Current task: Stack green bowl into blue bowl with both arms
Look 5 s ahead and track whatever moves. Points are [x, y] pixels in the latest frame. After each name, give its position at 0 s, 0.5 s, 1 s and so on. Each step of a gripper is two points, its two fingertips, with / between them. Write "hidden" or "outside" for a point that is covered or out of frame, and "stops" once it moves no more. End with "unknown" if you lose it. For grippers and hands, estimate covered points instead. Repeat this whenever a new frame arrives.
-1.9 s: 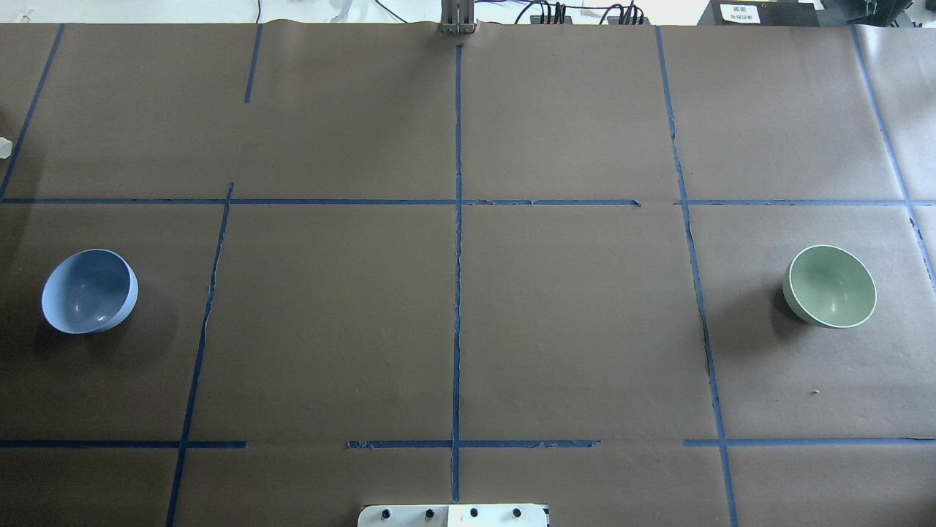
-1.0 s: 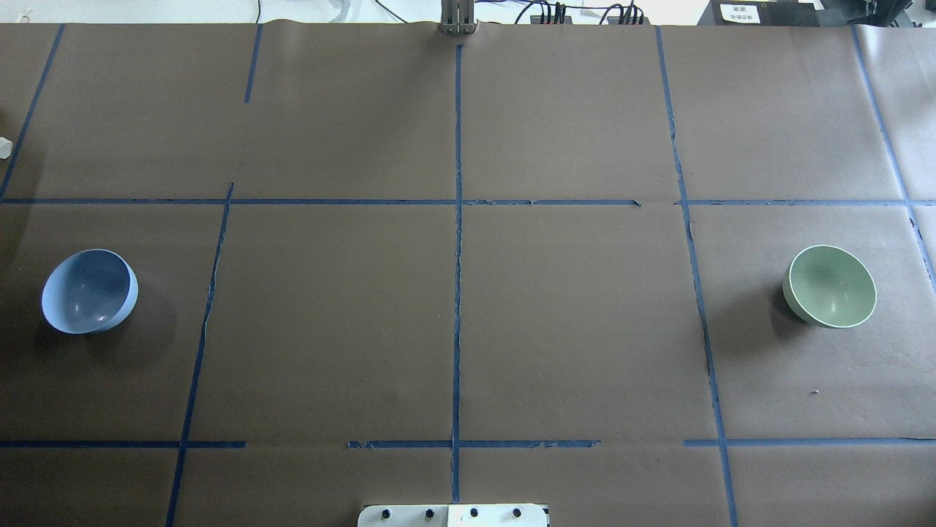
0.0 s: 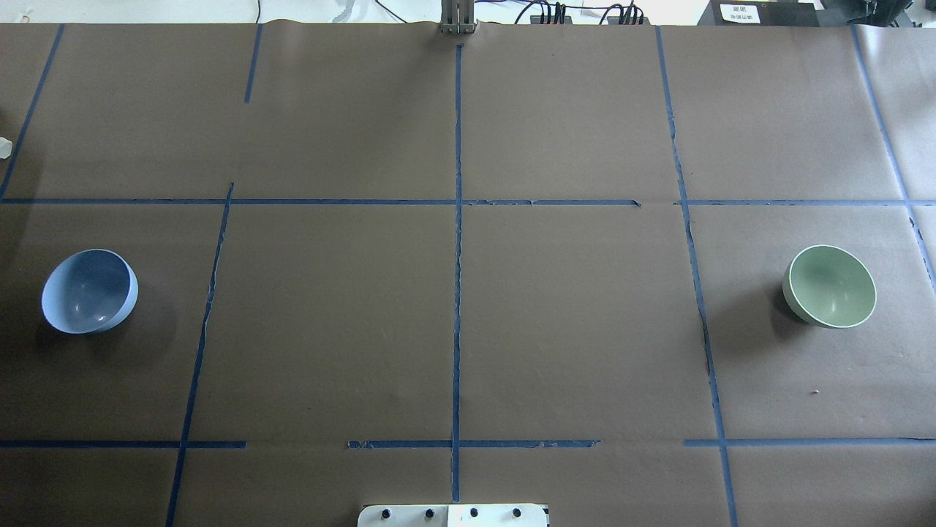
blue bowl: [89, 291] [89, 291] [91, 291] [157, 281] [347, 255] [446, 267] [462, 290] [462, 299] stops
robot's left gripper: outside outside/[28, 275] [39, 293]/[88, 288] [112, 269]/[124, 267] [317, 258]/[319, 257] [411, 287]/[413, 286] [419, 307]/[421, 306] [411, 308]/[417, 305] [378, 289]/[416, 274] [323, 263]/[381, 236] [313, 261]/[372, 233]
robot's right gripper: outside outside outside outside outside outside outside outside [935, 266]/outside [836, 266]/[880, 267] [805, 278]/[835, 280]

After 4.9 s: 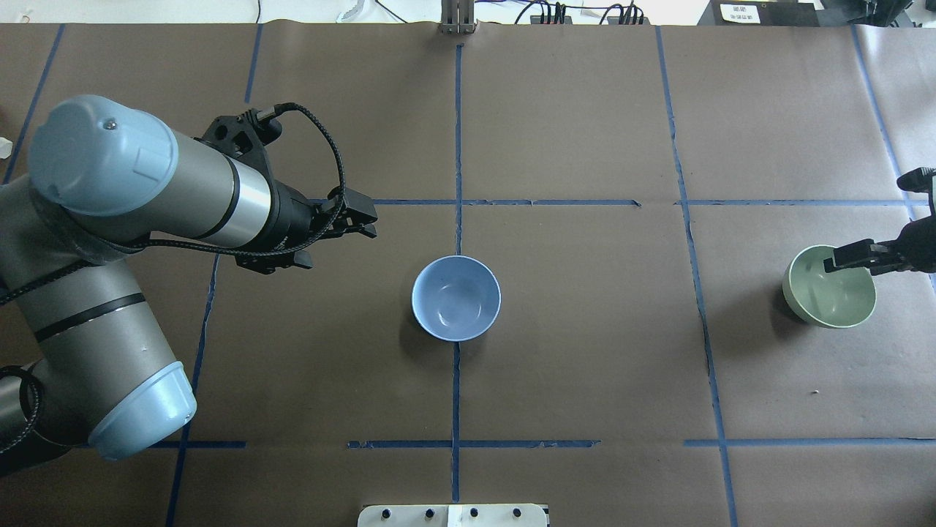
green bowl: [829, 287] [797, 270] [765, 254] [594, 237] [459, 260] [444, 278] [445, 283] [452, 292] stops
robot's left gripper: [313, 261]/[372, 233] [281, 260]/[341, 237] [113, 247]/[178, 243] [30, 246]/[96, 246] [22, 249]/[89, 249] [23, 248]/[90, 248] [23, 247]/[90, 247] [23, 247]/[90, 247] [16, 247]/[82, 247] outside outside
robot's right gripper: [805, 276]/[841, 278] [808, 278]/[813, 278] [721, 253]/[723, 254] [543, 246]/[545, 248] [477, 289]/[480, 291] [474, 297]/[478, 298] [477, 303]/[480, 304] [480, 303]/[495, 309] [485, 282]/[538, 302] [647, 244]/[704, 256] [866, 218]/[919, 215]

